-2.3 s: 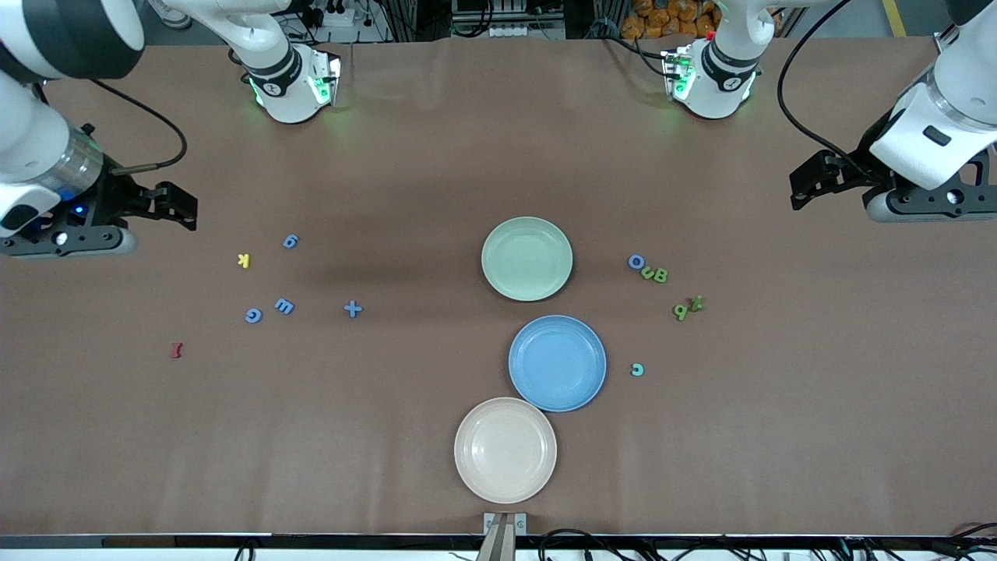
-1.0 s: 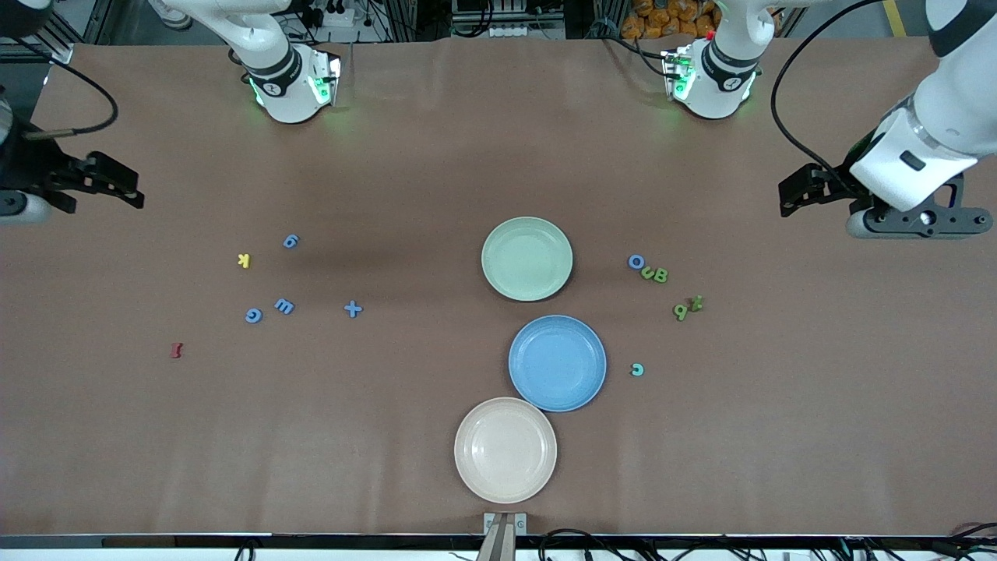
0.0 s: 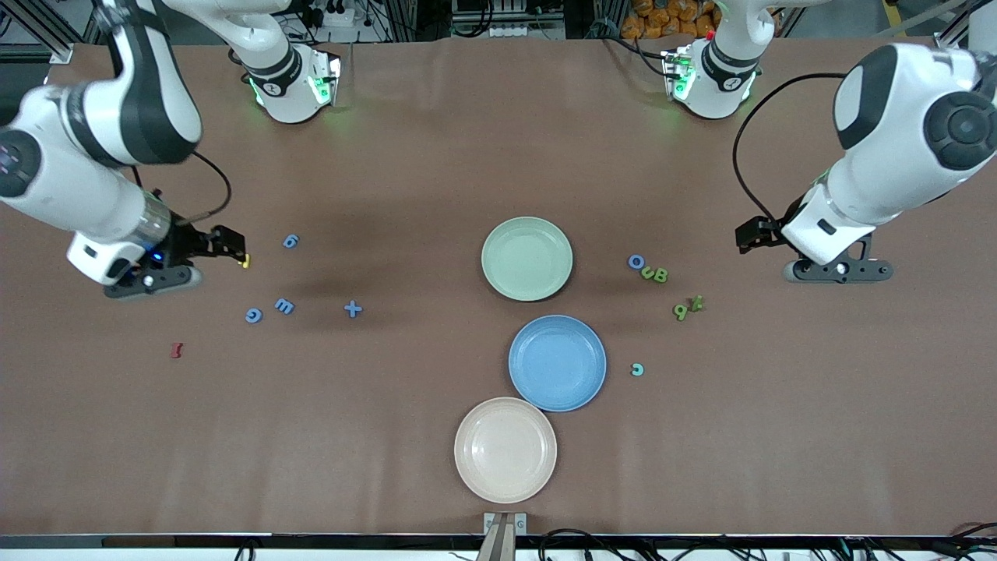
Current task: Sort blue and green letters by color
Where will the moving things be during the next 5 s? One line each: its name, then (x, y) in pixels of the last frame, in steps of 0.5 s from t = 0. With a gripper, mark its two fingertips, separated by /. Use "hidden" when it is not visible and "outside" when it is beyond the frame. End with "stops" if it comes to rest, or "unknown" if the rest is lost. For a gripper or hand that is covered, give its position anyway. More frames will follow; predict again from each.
robot's left gripper: (744, 249)/(797, 250) (727, 262)/(775, 261) (715, 263)/(761, 263) (709, 266)/(754, 267) (706, 270)/(750, 270) (704, 270)/(749, 270) (710, 273)/(754, 273) (718, 295)/(760, 289) (716, 300)/(757, 292) (687, 305)/(729, 299) (677, 303)/(719, 298)
robot's right gripper: (191, 266)/(240, 256) (232, 306)/(273, 287) (254, 318)/(287, 292) (267, 315)/(295, 291) (269, 315)/(295, 291) (269, 315)/(294, 293) (271, 315)/(294, 295) (277, 311)/(287, 302) (277, 311)/(286, 303) (268, 312)/(278, 304) (330, 290)/(341, 284)

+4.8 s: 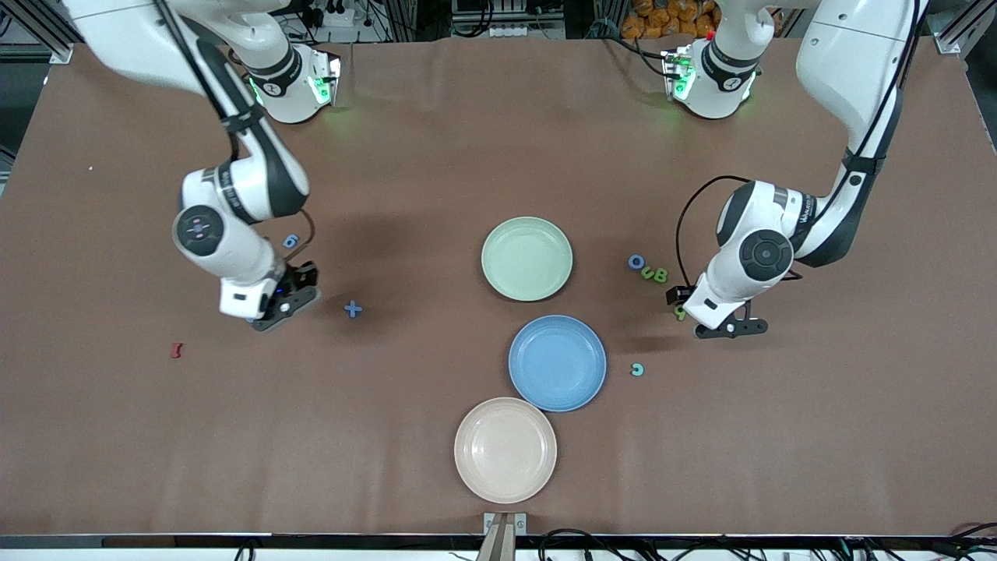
blue letter E: hidden hidden hidden hidden hidden hidden hidden (549, 302) (543, 327) (537, 342) (537, 343)
robot's left gripper: (679, 303)/(721, 299) (681, 303)/(723, 299) (681, 302)/(719, 298) (697, 302)/(707, 302) (699, 305)/(704, 305) (683, 307)/(688, 306) (624, 293)/(628, 291) (588, 275)/(593, 273) (567, 255)/(571, 253) (577, 235)/(582, 233) (565, 241)/(569, 239)
robot's right gripper: (295, 302)/(306, 295) (398, 261)/(409, 257) (475, 237)/(487, 236) (513, 246)/(524, 246) (525, 259)/(537, 260) (531, 262)/(542, 263) (539, 270)/(550, 272) (552, 300)/(563, 303) (554, 323)/(564, 326) (527, 335)/(555, 347) (469, 332)/(507, 345)

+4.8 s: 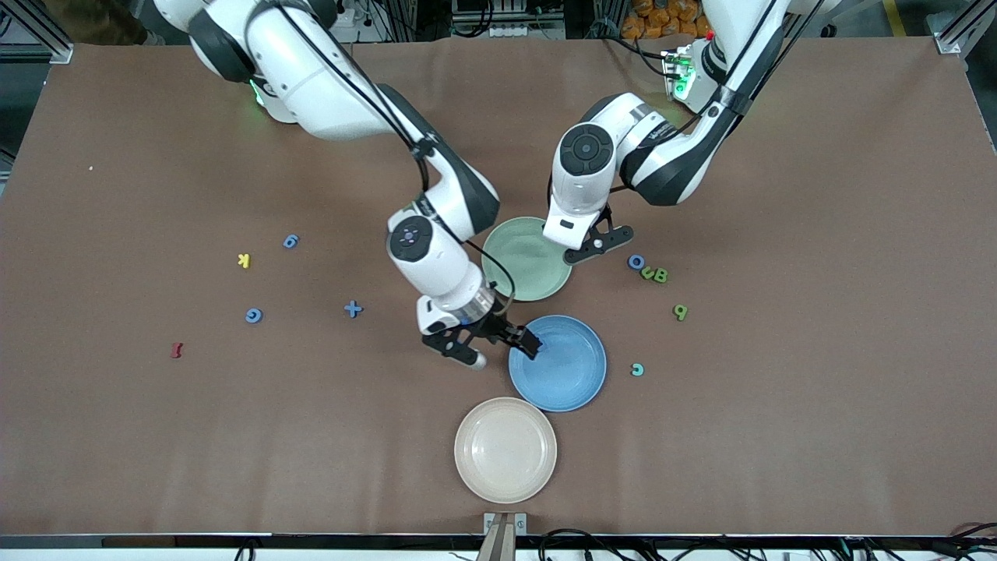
blue letter X: (354, 309) hidden (354, 309) (354, 309) hidden hidden hidden (453, 305) (513, 310) (551, 327) (558, 338)
robot's left gripper: (572, 235)/(576, 233) (551, 249)/(555, 248) (539, 249)/(561, 240) (609, 292)/(648, 272) (693, 317)/(734, 302) (678, 294)/(722, 296) (665, 294)/(704, 308) (686, 297)/(723, 316) (664, 293)/(700, 313) stops
robot's right gripper: (499, 341)/(534, 355) (393, 312)/(434, 313) (323, 299)/(364, 286) (321, 307)/(351, 293) (335, 309)/(361, 297) (346, 312)/(362, 304) (354, 314)/(365, 309) (429, 304)/(440, 302) (515, 300)/(526, 302) (552, 326)/(562, 330) (548, 329)/(574, 339)

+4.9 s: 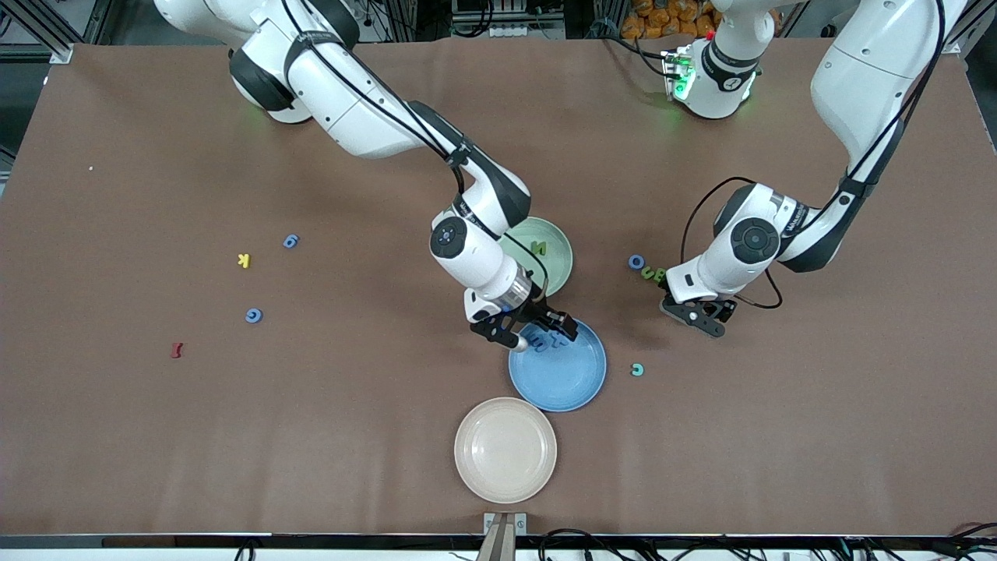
blue round letter G: (254, 315) (254, 315) (254, 315) (254, 315) (254, 315) (254, 315) (254, 315) hidden hidden hidden (306, 330)
robot's left gripper: (669, 297)/(705, 316) (668, 300)/(705, 320) (669, 308)/(701, 322) (670, 315)/(683, 319) (663, 317)/(676, 320) (655, 319)/(667, 320) (611, 303)/(622, 304) (574, 284)/(586, 284) (545, 262)/(556, 261) (570, 290)/(603, 280) (643, 329)/(683, 312)
robot's right gripper: (552, 328)/(574, 337) (509, 329)/(544, 341) (411, 300)/(452, 299) (283, 292)/(324, 278) (212, 305)/(255, 289) (210, 317)/(249, 299) (227, 321)/(261, 305) (239, 316)/(266, 303) (249, 314)/(263, 307) (250, 319)/(262, 312) (291, 330)/(305, 324)

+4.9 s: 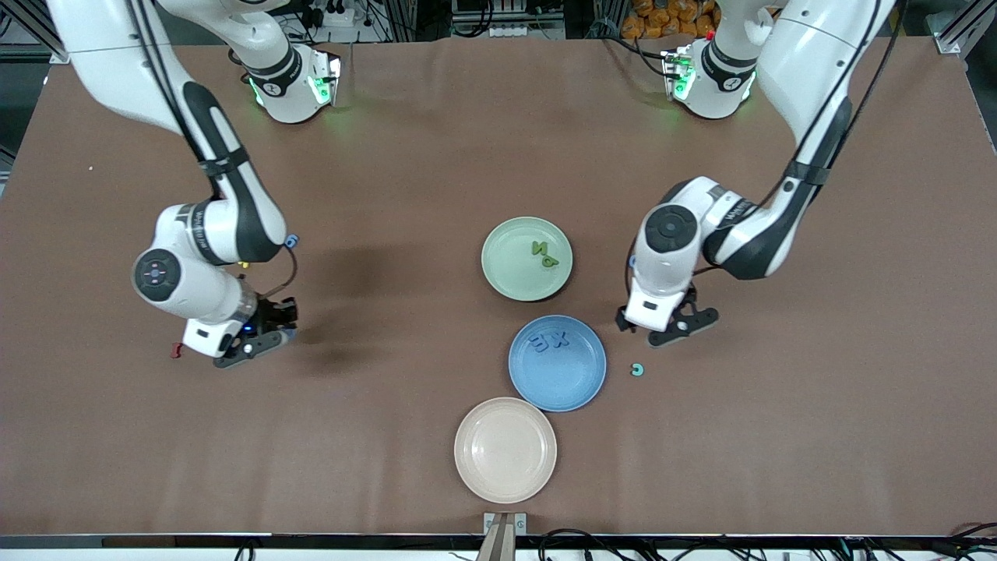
blue round letter G: (290, 332) (395, 319) (473, 317) (512, 330) (538, 350) (547, 357) stops
robot's left gripper: (632, 329)/(672, 312) (652, 305)/(689, 288) (659, 294)/(690, 268) (652, 288)/(679, 259) (648, 284)/(669, 252) (641, 285)/(661, 255) (635, 288)/(655, 258) (627, 285)/(651, 258) (634, 285)/(660, 260) stops
robot's right gripper: (276, 330)/(290, 324) (385, 311)/(399, 310) (471, 306)/(485, 309) (534, 324)/(546, 329) (534, 330)/(558, 342) (465, 312)/(503, 325) (371, 259)/(411, 266) (290, 224)/(330, 235) (240, 224)/(273, 234) (261, 235)/(287, 242) (271, 236)/(293, 242)

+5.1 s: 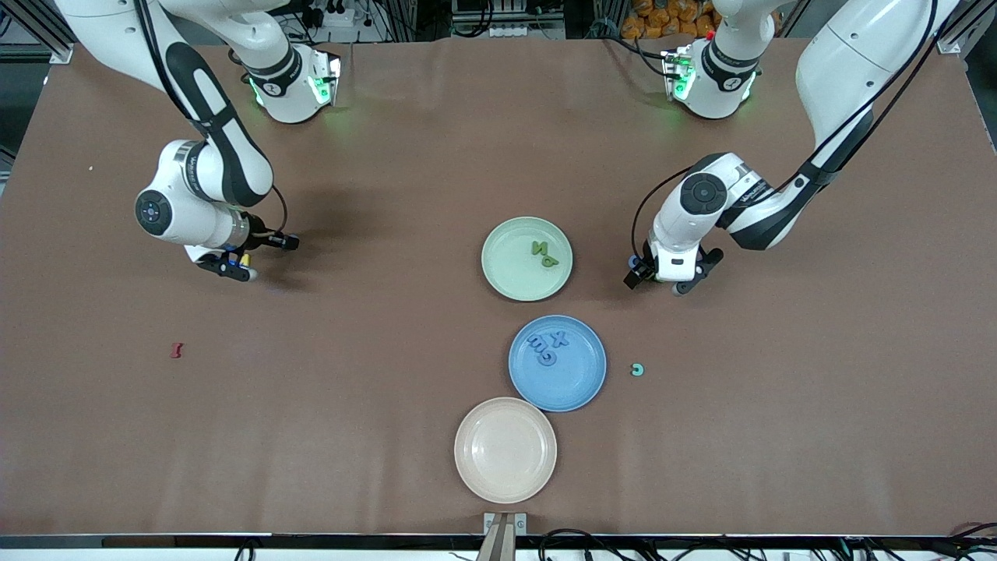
small blue letter g: (291, 242) (291, 242) (291, 242) (309, 262) (351, 285) (427, 307) (502, 329) (550, 343) stops
robot's left gripper: (633, 284)/(659, 259) (632, 285)/(657, 260) (630, 292)/(655, 267) (629, 291)/(654, 266) (633, 290)/(658, 265) (639, 294)/(664, 268) (630, 290)/(655, 264) (630, 290)/(655, 264) (633, 290)/(654, 268) (642, 287)/(649, 279) (643, 294)/(650, 286)
robot's right gripper: (273, 236)/(295, 242) (278, 235)/(299, 241) (285, 237)/(295, 239) (285, 249)/(295, 250) (353, 280)/(363, 280) (438, 308)/(447, 310) (527, 325)/(535, 330) (542, 335)/(554, 346) (521, 331)/(547, 352) (427, 277)/(467, 294) (262, 230)/(312, 233)

